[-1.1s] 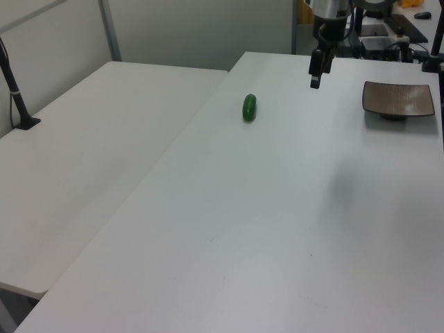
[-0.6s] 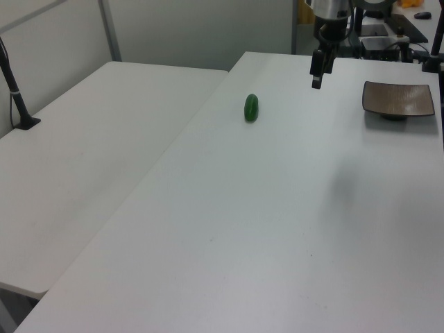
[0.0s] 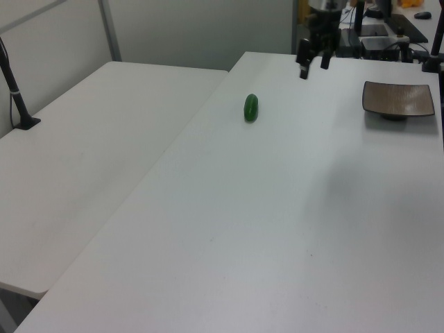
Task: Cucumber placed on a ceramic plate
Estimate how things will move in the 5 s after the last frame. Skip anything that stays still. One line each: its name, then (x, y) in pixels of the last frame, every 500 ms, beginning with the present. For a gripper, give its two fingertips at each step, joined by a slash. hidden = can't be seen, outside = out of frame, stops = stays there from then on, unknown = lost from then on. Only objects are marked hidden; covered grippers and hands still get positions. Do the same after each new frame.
green cucumber: (251, 108) (253, 108) (256, 108) (253, 108) (254, 108) (255, 107) (253, 102) (262, 84) (293, 80) (336, 83) (373, 87)
gripper: (322, 69)/(303, 78) (290, 80)/(263, 81) (268, 89)/(242, 82) (266, 100)/(242, 93) (266, 111)/(243, 104) (263, 118)/(242, 112) (256, 115)/(244, 113) (259, 87)/(247, 84) (294, 85)/(282, 87) (360, 88)/(351, 93) (390, 87)/(383, 91)

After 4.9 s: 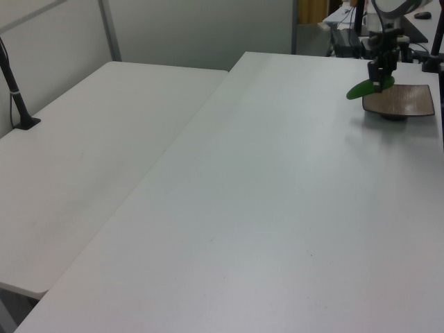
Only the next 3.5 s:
green cucumber: (370, 87) (382, 87) (387, 93) (392, 100) stops
gripper: (385, 88)/(379, 92) (397, 87)/(392, 91) (404, 88)/(397, 94) (403, 82)/(394, 90) (368, 48)/(354, 52) (340, 48)/(326, 57) (335, 57)/(324, 69) (332, 62)/(321, 74)

